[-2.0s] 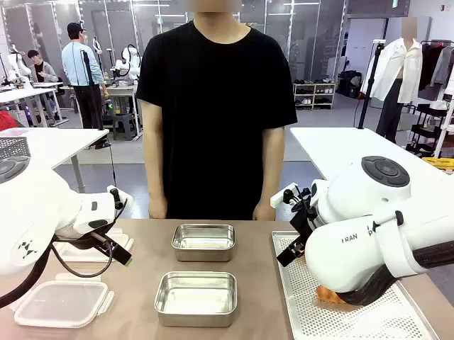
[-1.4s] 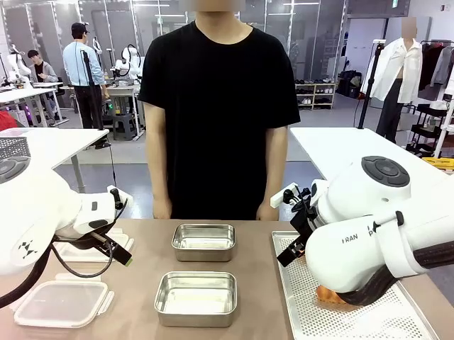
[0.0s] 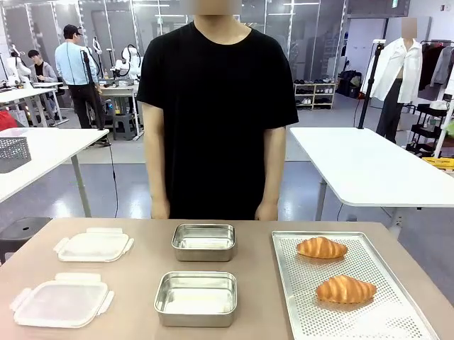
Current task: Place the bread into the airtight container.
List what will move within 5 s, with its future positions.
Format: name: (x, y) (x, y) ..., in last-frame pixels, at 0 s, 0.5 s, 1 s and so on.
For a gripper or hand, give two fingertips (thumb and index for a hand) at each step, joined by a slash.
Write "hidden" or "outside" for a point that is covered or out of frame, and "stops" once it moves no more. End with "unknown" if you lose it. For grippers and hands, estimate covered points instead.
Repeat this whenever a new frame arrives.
robot's right gripper: outside outside outside outside outside (382, 226)/(406, 260) (356, 235)/(368, 267) (349, 257)/(359, 287) (346, 269)/(356, 299) (346, 276)/(354, 306) (344, 279)/(351, 308)

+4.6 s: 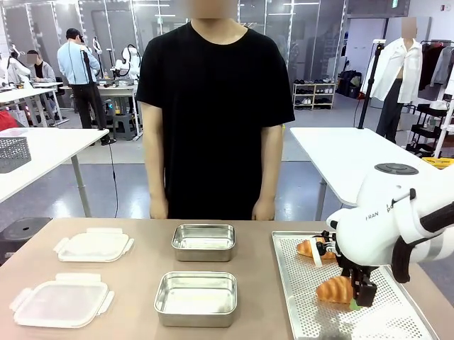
croissant: (345, 290) (345, 290) (345, 290) (345, 288) (341, 250) (289, 245) (234, 251) (219, 266) (204, 280) (192, 292) (194, 298)
robot's right gripper: (346, 278)/(354, 307) (345, 278)/(351, 308) (343, 285)/(346, 302) (342, 284)/(344, 295) (341, 253)/(342, 261) (287, 233)/(287, 242) (234, 249)/(231, 258) (203, 269)/(200, 278) (195, 283)/(190, 293) (197, 277)/(188, 301) (200, 270)/(189, 298)

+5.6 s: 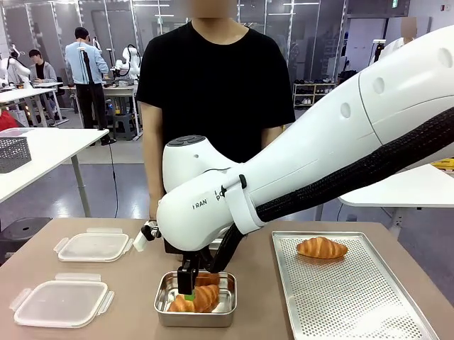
clear plastic lid: (62, 302) (62, 302) (62, 302) (62, 302) (62, 302) (62, 302) (62, 302) (110, 268) (186, 249) (197, 292) (196, 293)
hand on the left: (166, 221)/(162, 228) (167, 221)/(162, 228) (168, 221)/(163, 228) (170, 219)/(165, 225) (161, 222)/(155, 228) (99, 253)/(91, 260) (38, 283)/(27, 292) (70, 260)/(62, 270) (144, 243)/(137, 253) (160, 288)/(145, 293) (159, 288)/(143, 295)
hand on the right: (253, 222)/(258, 229) (253, 222)/(258, 229) (254, 222)/(259, 229) (245, 215)/(248, 224) (223, 213)/(222, 224) (168, 244)/(170, 261) (112, 275)/(118, 299) (147, 259)/(145, 280) (228, 241)/(234, 257) (241, 286)/(253, 293) (239, 287)/(251, 294)
robot's right gripper: (200, 270)/(190, 297) (200, 270)/(190, 297) (200, 270)/(190, 297) (205, 256)/(195, 284) (246, 197)/(232, 220) (340, 168)/(321, 186) (365, 198)/(346, 211) (324, 215)/(315, 231) (325, 205)/(313, 219) outside outside

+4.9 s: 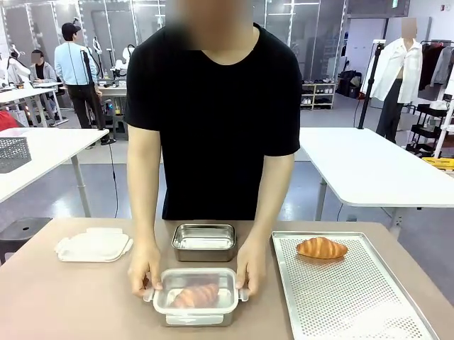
hand on the left: (159, 288)/(143, 295) (158, 288)/(144, 295) (172, 277)/(161, 295) (195, 261)/(185, 301) (194, 253)/(180, 294) (185, 233)/(176, 259) (176, 213)/(171, 224) (159, 211)/(155, 217) (173, 209)/(169, 215) (179, 208)/(175, 215) (171, 210)/(168, 216)
hand on the right: (239, 287)/(251, 295) (240, 286)/(250, 293) (225, 276)/(243, 292) (200, 260)/(219, 296) (206, 249)/(209, 289) (231, 227)/(233, 254) (256, 206)/(257, 219) (269, 208)/(269, 215) (270, 212)/(272, 218) (268, 214)/(271, 220) (259, 213)/(262, 219)
robot's right gripper: outside outside outside outside outside outside outside outside outside (434, 199)/(442, 223) (372, 192)/(383, 219)

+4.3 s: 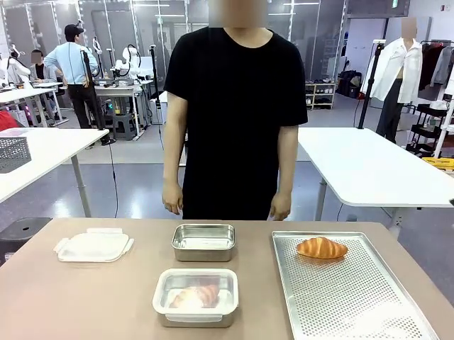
hand on the left: (182, 208)/(178, 214) (174, 209)/(171, 215) (166, 211)/(163, 217) (171, 212)/(168, 218) (173, 213)/(170, 218) (173, 213)/(170, 218) (175, 213)/(172, 218) stops
hand on the right: (271, 214)/(275, 220) (263, 213)/(266, 220) (254, 212)/(257, 219) (246, 215)/(249, 221) stops
robot's right gripper: outside (406, 190)/(417, 217) (336, 207)/(346, 231) (334, 217)/(342, 240) (332, 216)/(340, 239) (323, 224)/(329, 246) (319, 227)/(325, 246) (318, 234)/(323, 252) (316, 240)/(322, 257) (317, 246)/(319, 256) (317, 241)/(318, 249)

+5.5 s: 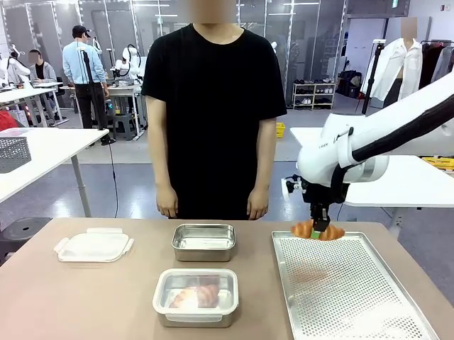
croissant: (318, 230) (272, 214) (224, 213) (206, 229) (209, 234) (209, 237) stops
hand on the left: (177, 212)/(175, 217) (175, 211)/(172, 217) (173, 211)/(170, 217) (172, 212)/(170, 217) (173, 212)/(170, 217) (174, 213)/(171, 218) (174, 213)/(171, 218) (174, 213)/(171, 218) (173, 213)/(169, 218) (170, 213)/(166, 218) (137, 208)/(133, 216)
hand on the right: (248, 213)/(250, 220) (247, 213)/(249, 220) (245, 214)/(248, 220) (244, 215)/(247, 220) (244, 215)/(247, 220) (245, 216)/(248, 221) (245, 216)/(248, 221) (245, 216)/(248, 221) (244, 216)/(247, 221) (240, 215)/(243, 221) (207, 206)/(207, 214)
robot's right gripper: (312, 228)/(314, 237) (268, 211)/(269, 220) (223, 210)/(222, 219) (206, 225)/(204, 234) (209, 226)/(205, 241) (209, 222)/(205, 240) (211, 221)/(207, 239) (210, 222)/(206, 239) (210, 222)/(206, 239) (210, 221)/(206, 239) (241, 183)/(233, 198)

